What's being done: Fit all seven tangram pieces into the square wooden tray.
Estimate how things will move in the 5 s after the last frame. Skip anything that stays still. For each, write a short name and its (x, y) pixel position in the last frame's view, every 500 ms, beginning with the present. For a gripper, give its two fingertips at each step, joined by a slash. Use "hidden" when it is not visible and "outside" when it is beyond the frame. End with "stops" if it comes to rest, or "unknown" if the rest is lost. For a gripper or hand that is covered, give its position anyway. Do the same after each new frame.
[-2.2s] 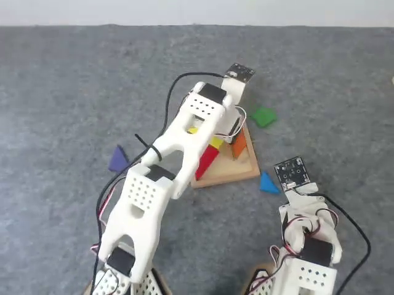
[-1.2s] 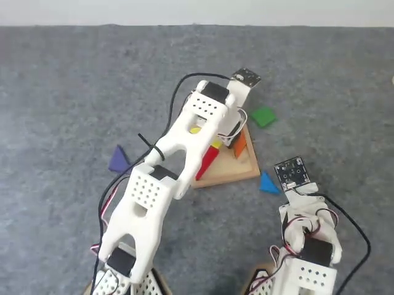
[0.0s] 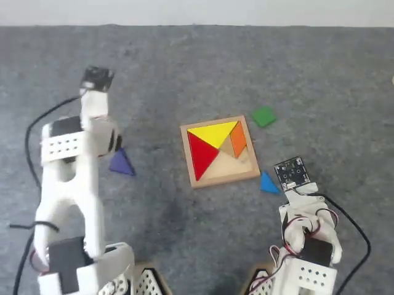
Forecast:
purple triangle piece: (121, 163) (121, 163) (121, 165) (122, 172) (122, 173) (122, 176) (123, 179) (123, 183) (123, 178) stops
left gripper: (105, 149)/(118, 150) (111, 161)/(128, 162) (111, 164)/(133, 167) (108, 173)/(135, 178) (107, 175)/(135, 180) (108, 179)/(136, 184) (109, 185)/(136, 190) (111, 191)/(137, 195) (109, 184)/(135, 188) (108, 180)/(134, 183) (109, 178)/(133, 181)

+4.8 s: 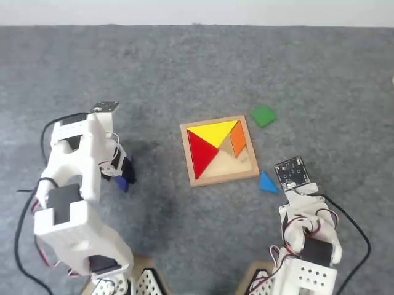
purple triangle piece: (123, 175) (122, 177) (125, 177) (142, 175) (170, 184) (180, 217) (177, 224) stops
left gripper: (108, 180)/(134, 183) (109, 174)/(132, 178) (114, 175)/(134, 179) (133, 171)/(152, 176) (175, 162)/(190, 167) (195, 157)/(205, 161) (179, 155)/(189, 159) (165, 157)/(176, 160) (158, 150)/(171, 152) stops
right gripper: (288, 227)/(299, 224) (288, 227)/(299, 224) (288, 227)/(299, 224) (289, 228)/(300, 224) (293, 228)/(304, 225) (298, 227)/(309, 226) (298, 227)/(309, 226) (296, 227)/(308, 225) (295, 227)/(307, 225) (297, 227)/(308, 225) (299, 214)/(311, 210)

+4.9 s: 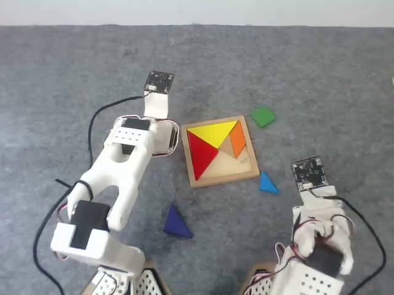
green square piece: (263, 116) (263, 116) (263, 116) (263, 117) (262, 119) (262, 123) (261, 128) (261, 129) (263, 129) (265, 129) hidden
right gripper: (299, 227)/(310, 225) (300, 160)/(314, 152) (292, 122)/(308, 111) (275, 118)/(292, 106) (259, 118)/(277, 106) (256, 121)/(275, 111) (257, 123)/(276, 116) (255, 121)/(274, 112) (255, 119)/(274, 110) (255, 130)/(273, 122) (251, 139)/(271, 132)

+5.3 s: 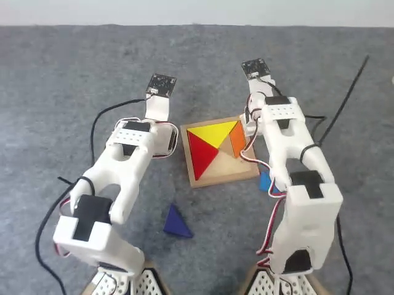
left gripper: (157, 150)/(170, 152) (157, 150)/(170, 152) (154, 149)/(167, 150) (151, 147)/(164, 149) stops
right gripper: (249, 135)/(270, 129) (250, 136)/(271, 131) (252, 134)/(272, 128) (254, 132)/(274, 125) (258, 128)/(278, 124) (266, 122)/(287, 124) (270, 124)/(292, 127) (270, 124)/(292, 125) (268, 119)/(290, 116) (272, 122)/(293, 117) (275, 126)/(295, 121)

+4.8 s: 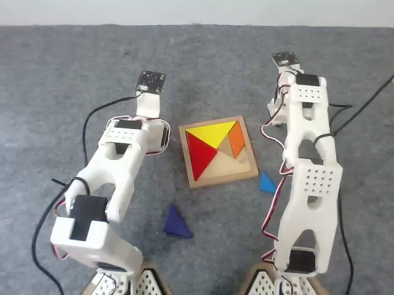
green square piece: (284, 120) (286, 126) (268, 119) hidden hidden hidden hidden (223, 161) stops
left gripper: (150, 146)/(163, 148) (150, 146)/(163, 148) (126, 135)/(139, 135) (103, 131)/(115, 128) (95, 130)/(108, 126) stops
right gripper: (275, 124)/(295, 119) (276, 128)/(295, 124) (258, 122)/(277, 115) (222, 155)/(239, 145) (209, 175)/(226, 163) (214, 174)/(230, 161) (222, 170)/(238, 158) (227, 168)/(243, 157) (229, 171)/(245, 160) (239, 182)/(256, 171) (249, 192)/(266, 182)

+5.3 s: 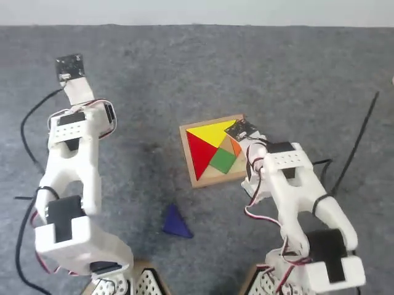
right gripper: (254, 198)/(272, 187) (255, 195)/(273, 187) (256, 191)/(273, 186) (250, 184)/(266, 182) (233, 171)/(247, 172) (216, 158)/(228, 162) (209, 158)/(224, 166) (208, 159)/(225, 167) (212, 158)/(227, 165) stops

